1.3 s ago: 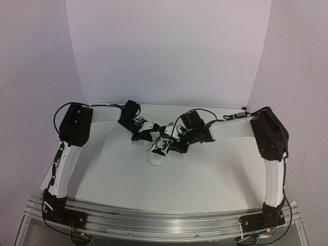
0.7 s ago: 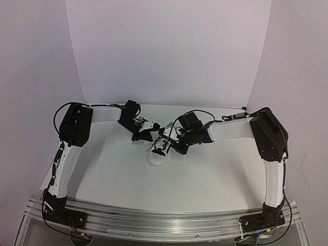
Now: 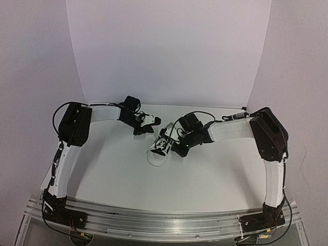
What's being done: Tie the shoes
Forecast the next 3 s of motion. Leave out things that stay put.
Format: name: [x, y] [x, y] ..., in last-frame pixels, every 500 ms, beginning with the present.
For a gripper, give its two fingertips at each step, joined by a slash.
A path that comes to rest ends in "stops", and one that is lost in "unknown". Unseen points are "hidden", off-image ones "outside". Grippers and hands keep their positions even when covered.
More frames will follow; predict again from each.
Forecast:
robot's left gripper: [152, 132]/[152, 132] [149, 136]/[149, 136] [148, 130]/[148, 140] [144, 141]/[144, 144] [151, 151]/[151, 156] [151, 152]/[150, 157] [112, 122]/[120, 129]
robot's right gripper: [172, 150]/[172, 149] [174, 153]/[174, 153] [172, 156]/[178, 147] [178, 129]/[183, 128] [174, 129]/[179, 130] [176, 131]/[184, 132] [213, 111]/[227, 117]

